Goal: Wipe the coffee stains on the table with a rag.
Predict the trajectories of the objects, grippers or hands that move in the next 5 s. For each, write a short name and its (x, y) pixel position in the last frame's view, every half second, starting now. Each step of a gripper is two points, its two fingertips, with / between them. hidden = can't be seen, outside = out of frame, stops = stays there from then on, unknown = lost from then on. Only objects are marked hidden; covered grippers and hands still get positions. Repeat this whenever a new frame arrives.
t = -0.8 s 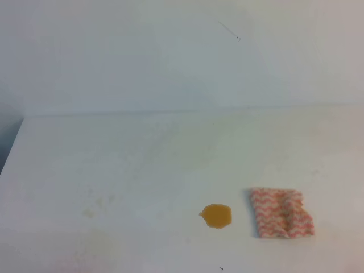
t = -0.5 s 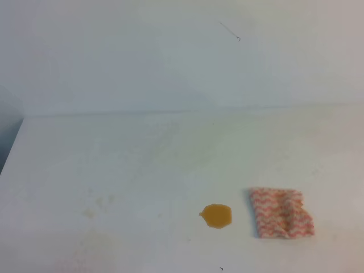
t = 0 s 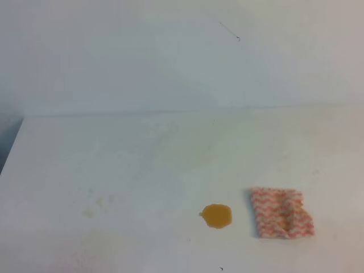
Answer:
pink and white zigzag rag: (282, 213) (282, 213) (282, 213) (282, 213) (282, 213) (282, 213) (282, 213) (277, 207) (271, 197) (277, 196) (302, 211)
robot's right gripper: outside outside outside outside outside (341, 139)/(344, 138) (271, 186)/(302, 167) (266, 199)/(293, 181) (275, 189)/(277, 189) (237, 189)/(237, 189) (186, 211)/(186, 211)

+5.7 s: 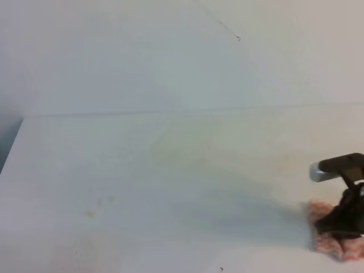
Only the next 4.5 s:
pink and white zigzag rag: (338, 231) (253, 226) (192, 200) (231, 170) (236, 177) (241, 184) stops
robot's right gripper: (319, 208)/(319, 208) (242, 206)/(242, 206) (183, 170)/(183, 170) (228, 155)/(244, 152) (245, 107)/(261, 102) (357, 43)/(358, 43) outside outside outside outside

